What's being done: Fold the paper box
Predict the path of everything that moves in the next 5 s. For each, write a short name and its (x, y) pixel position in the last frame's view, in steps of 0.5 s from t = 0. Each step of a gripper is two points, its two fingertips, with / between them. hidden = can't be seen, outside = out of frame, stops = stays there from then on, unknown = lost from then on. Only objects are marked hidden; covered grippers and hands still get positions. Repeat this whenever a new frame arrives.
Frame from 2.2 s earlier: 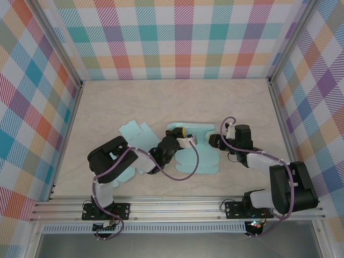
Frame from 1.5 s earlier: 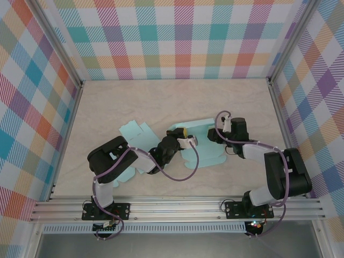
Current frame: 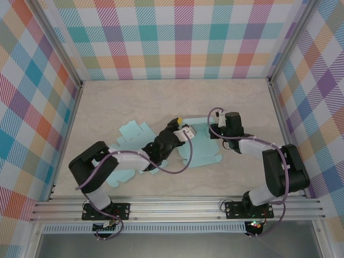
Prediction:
robot's left gripper: (181, 120)/(187, 127) (139, 110)/(160, 112) (150, 128)/(170, 129) (159, 127)/(179, 131) (157, 123)/(178, 125) (157, 127)/(177, 130) (162, 127)/(182, 128) (148, 148)/(166, 145) (173, 147)/(187, 147) (179, 141)/(187, 141) (188, 134)/(199, 135)

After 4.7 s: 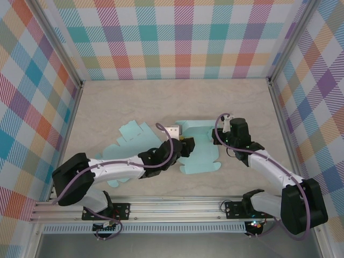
light blue paper box: (197, 146) (197, 147) (197, 147) (196, 148) (196, 149) (197, 150) (196, 148) (190, 145) (184, 144) (181, 145) (179, 148)
robot's left gripper: (183, 138)/(192, 138) (188, 134)/(201, 136) (178, 139)/(191, 143) (141, 128)/(154, 128) (157, 136)/(169, 140) (167, 141)/(177, 147) (177, 133)/(186, 139) (176, 128)/(178, 130) (168, 121)/(171, 122) (163, 123)/(167, 124) (160, 127)/(165, 127)
robot's right gripper: (213, 131)/(214, 131) (213, 133)/(213, 133) (212, 133)/(213, 133) (212, 133)/(212, 133) (211, 135)/(212, 135) (211, 134)/(212, 134) (210, 134)/(211, 134) (207, 135)/(208, 135) (202, 134)/(202, 134) (198, 134)/(199, 134) (195, 135)/(196, 135)

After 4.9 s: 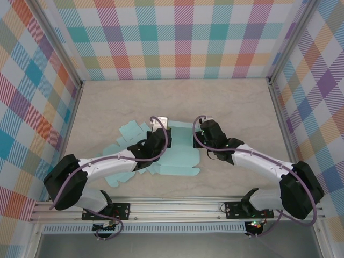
light blue paper box: (180, 148) (178, 148) (180, 150) (181, 151) (188, 153) (198, 159) (198, 149) stops
robot's left gripper: (160, 127)/(166, 128) (160, 127)/(161, 127) (158, 127)/(167, 127) (158, 137)/(171, 137) (154, 139)/(171, 139) (149, 136)/(169, 136) (148, 136)/(168, 137) (145, 136)/(165, 136) (143, 132)/(162, 131) (142, 131)/(158, 131) (157, 127)/(167, 128)
robot's right gripper: (196, 135)/(197, 135) (194, 135)/(195, 135) (196, 137)/(196, 137) (196, 137)/(197, 137) (200, 138)/(201, 138) (209, 145)/(210, 145) (208, 148)/(209, 148) (208, 147)/(209, 147) (208, 146)/(210, 146) (200, 140)/(212, 137) (206, 128)/(227, 127)

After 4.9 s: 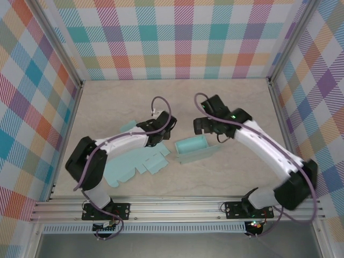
light blue paper box: (196, 149) (196, 149) (196, 148) (198, 147) (203, 145) (205, 143) (203, 140) (198, 137) (194, 134) (190, 131) (190, 131)
robot's left gripper: (152, 128)/(164, 129) (167, 126)/(175, 127) (170, 133)/(174, 133) (171, 143)/(176, 143) (181, 154)/(186, 154) (177, 125)/(188, 130) (184, 130)/(191, 137) (175, 133)/(179, 134) (170, 136)/(182, 138) (153, 119)/(168, 122) (160, 120)/(172, 125)
robot's right gripper: (199, 126)/(220, 124) (218, 157)/(233, 158) (209, 164)/(213, 165) (212, 147)/(215, 149) (217, 128)/(221, 131) (230, 139)/(241, 145) (229, 145)/(242, 153) (226, 144)/(238, 152) (223, 141)/(233, 147) (216, 125)/(227, 127) (205, 123)/(216, 122)

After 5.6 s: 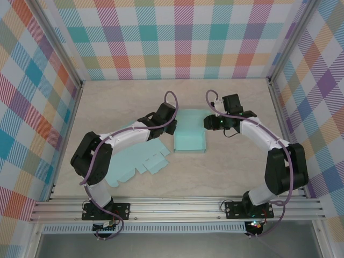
light blue paper box: (190, 131) (192, 127) (194, 124) (193, 123) (194, 122) (196, 122) (196, 123) (196, 123) (187, 122) (184, 112) (183, 115)
robot's left gripper: (167, 120)/(172, 122) (169, 120)/(171, 121) (170, 120)/(171, 121) (171, 122)/(171, 122) (174, 121)/(174, 121) (177, 125)/(177, 125) (177, 127)/(178, 127) (176, 122)/(176, 122) (172, 120)/(173, 120) (171, 112)/(172, 112) (171, 112)/(171, 112)
robot's right gripper: (205, 124)/(211, 123) (205, 122)/(216, 120) (202, 115)/(211, 112) (207, 111)/(218, 107) (206, 115)/(214, 111) (204, 114)/(215, 106) (203, 115)/(212, 108) (206, 113)/(210, 110) (201, 116)/(201, 116) (198, 104)/(198, 103) (196, 105)/(196, 105)

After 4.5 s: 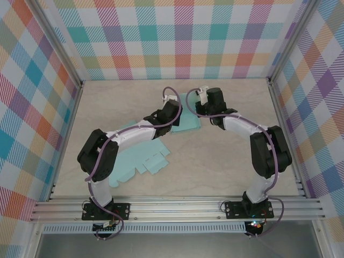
light blue paper box: (184, 112) (183, 115) (181, 118) (178, 124) (176, 130) (176, 130) (178, 130) (176, 132) (173, 133) stops
robot's left gripper: (172, 112)/(172, 112) (171, 112)/(171, 112) (166, 119)/(166, 119) (164, 125)/(165, 125) (152, 132)/(163, 130) (143, 130)/(155, 126) (143, 122)/(163, 119) (147, 125)/(166, 123) (150, 136)/(162, 134) (151, 135)/(164, 133) (154, 136)/(164, 134)
robot's right gripper: (198, 104)/(198, 103) (196, 105)/(196, 105) (191, 111)/(192, 111) (192, 118)/(192, 118) (191, 121)/(191, 121) (188, 133)/(195, 130) (192, 128)/(210, 123) (185, 115)/(201, 112) (189, 133)/(201, 133) (191, 127)/(205, 128) (188, 127)/(200, 132)

